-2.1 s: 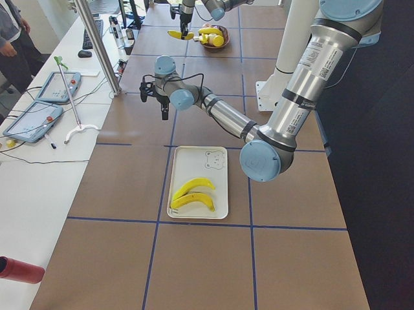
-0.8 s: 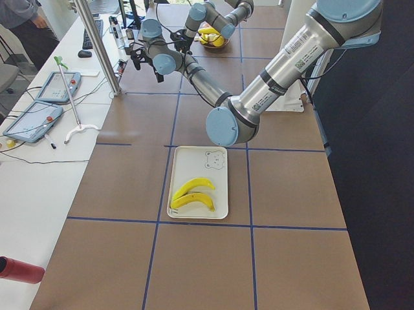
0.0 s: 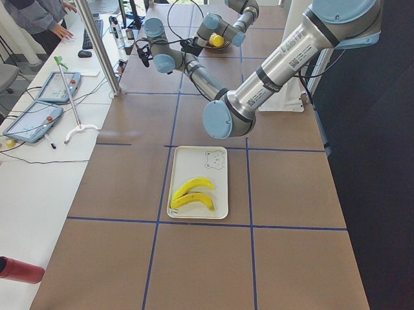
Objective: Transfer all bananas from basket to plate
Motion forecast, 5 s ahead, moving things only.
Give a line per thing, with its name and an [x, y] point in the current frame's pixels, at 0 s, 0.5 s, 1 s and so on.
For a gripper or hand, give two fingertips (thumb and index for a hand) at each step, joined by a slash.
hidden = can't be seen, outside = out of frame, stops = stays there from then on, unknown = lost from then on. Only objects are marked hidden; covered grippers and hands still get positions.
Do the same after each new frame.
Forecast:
robot's left gripper: [169, 74]/[161, 60] [173, 72]/[166, 59] [174, 75]/[169, 62] [178, 77]/[174, 65] [180, 77]/[176, 67] stops

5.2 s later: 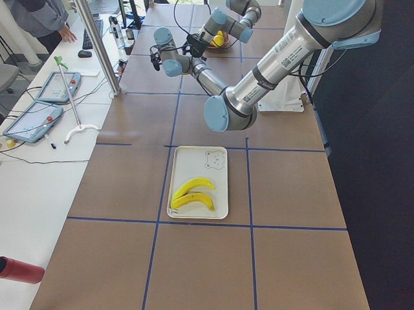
yellow banana: hidden hidden [163, 94] [173, 119] [183, 143] [191, 162] [192, 164] [194, 165] stops
hand on the left: [74, 34]/[74, 41] [73, 34]/[74, 41] [70, 33]/[71, 41] [61, 31]/[62, 38] [53, 29]/[54, 35] [44, 28]/[45, 34] [38, 32]/[38, 38] [31, 36]/[31, 42] [25, 41]/[24, 46] [18, 47]/[17, 52] [14, 51]/[12, 57]
hand on the right: outside outside outside outside outside outside outside outside [39, 20]/[39, 25] [31, 24]/[32, 30] [26, 28]/[27, 33]
robot's left gripper: [179, 75]/[177, 70] [168, 84]/[166, 79] [158, 103]/[156, 97] [163, 127]/[162, 120] [173, 157]/[174, 150] [186, 176]/[187, 169] [188, 180]/[190, 168] [174, 176]/[177, 157] [162, 137]/[164, 122] [168, 125]/[170, 111] [170, 123]/[172, 109]
robot's right gripper: [192, 71]/[182, 60] [190, 61]/[180, 51] [183, 49]/[174, 39] [180, 40]/[173, 31] [179, 40]/[172, 31] [179, 40]/[172, 31] [180, 40]/[173, 31] [180, 40]/[174, 32] [182, 39]/[176, 31] [192, 27]/[188, 19] [200, 23]/[199, 14]

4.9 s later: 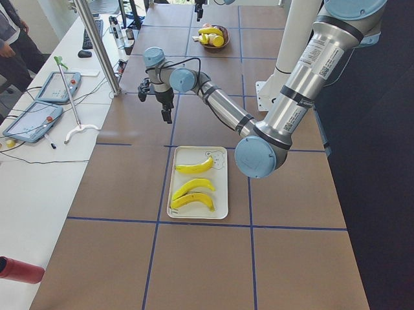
yellow banana: [210, 31] [210, 31] [210, 31] [210, 31] [211, 31] [211, 29] [210, 28] [207, 14] [199, 22] [191, 30] [187, 44]
hand on the left: [14, 52]/[12, 57] [17, 51]/[15, 56] [20, 49]/[18, 54] [22, 48]/[20, 53] [22, 48]/[19, 53] [20, 49]/[18, 54] [18, 50]/[15, 56] [13, 56]/[10, 61] [17, 52]/[14, 58] [21, 49]/[18, 54] [30, 40]/[28, 46]
robot's left gripper: [170, 123]/[172, 109] [170, 123]/[172, 109] [171, 122]/[173, 108] [171, 123]/[173, 109] [172, 123]/[174, 109] [173, 123]/[175, 109] [173, 123]/[175, 110] [174, 123]/[176, 109] [173, 119]/[174, 105] [170, 111]/[169, 96] [168, 99]/[166, 83]
robot's right gripper: [199, 23]/[197, 14] [203, 26]/[203, 18] [207, 33]/[206, 25] [209, 35]/[208, 28] [209, 35]/[208, 28] [210, 36]/[209, 29] [209, 35]/[208, 30] [207, 19]/[205, 14] [197, 19]/[194, 14] [189, 31]/[187, 27] [183, 48]/[182, 45]

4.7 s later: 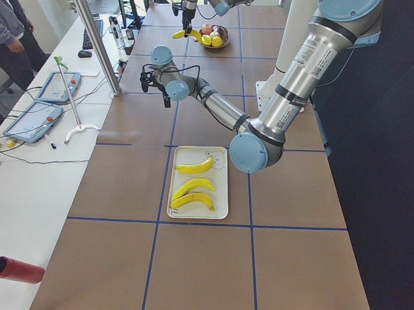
yellow banana: [188, 34] [187, 53] [186, 58] hidden hidden hidden hidden hidden hidden hidden hidden
hand on the left: [23, 47]/[20, 52] [37, 34]/[35, 40] [46, 27]/[44, 32] [50, 24]/[48, 30] [54, 22]/[52, 28] [54, 23]/[52, 29] stops
robot's left gripper: [168, 106]/[167, 91] [168, 92]/[165, 76] [171, 80]/[167, 65] [174, 74]/[169, 58] [177, 72]/[173, 57] [177, 72]/[173, 57] [177, 70]/[175, 60] [177, 69]/[175, 63] stops
robot's right gripper: [186, 39]/[184, 35] [183, 55]/[183, 53] [183, 61]/[182, 60] [182, 65]/[182, 64] [182, 67]/[182, 66] [183, 68]/[182, 67] [183, 68]/[182, 67] [183, 68]/[182, 67] [183, 66]/[182, 64] [181, 58]/[180, 56] [179, 54]/[179, 53]

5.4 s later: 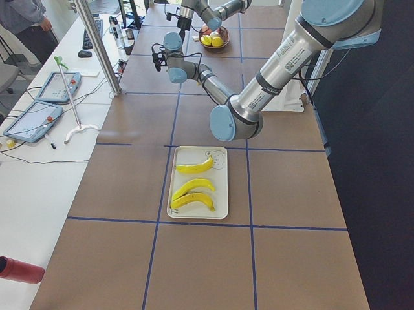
yellow banana: hidden [180, 99] [181, 114] [188, 135] [194, 145] [196, 149] [195, 154] [195, 155] [195, 155] hidden hidden
robot's left gripper: [175, 75]/[174, 69] [171, 98]/[168, 93] [170, 117]/[166, 112] [177, 144]/[174, 139] [184, 152]/[181, 147] [186, 152]/[183, 146] [175, 158]/[173, 144] [160, 171]/[165, 155] [152, 192]/[162, 173] [170, 213]/[176, 191] [172, 222]/[178, 200]
robot's right gripper: [179, 53]/[179, 52] [176, 50]/[177, 46] [175, 45]/[175, 39] [176, 45]/[176, 39] [177, 47]/[176, 41] [177, 50]/[177, 43] [177, 49]/[176, 42] [174, 37]/[173, 30] [180, 19]/[177, 12] [195, 7]/[192, 2] [201, 7]/[199, 3]

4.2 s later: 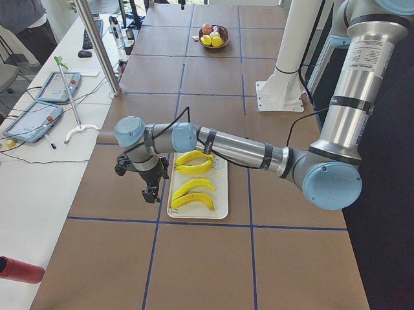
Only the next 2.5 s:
robot's left gripper: [158, 200]/[166, 179] [174, 219]/[179, 196] [169, 224]/[177, 201] stops
robot's right gripper: [184, 12]/[181, 6] [199, 7]/[197, 3] stops

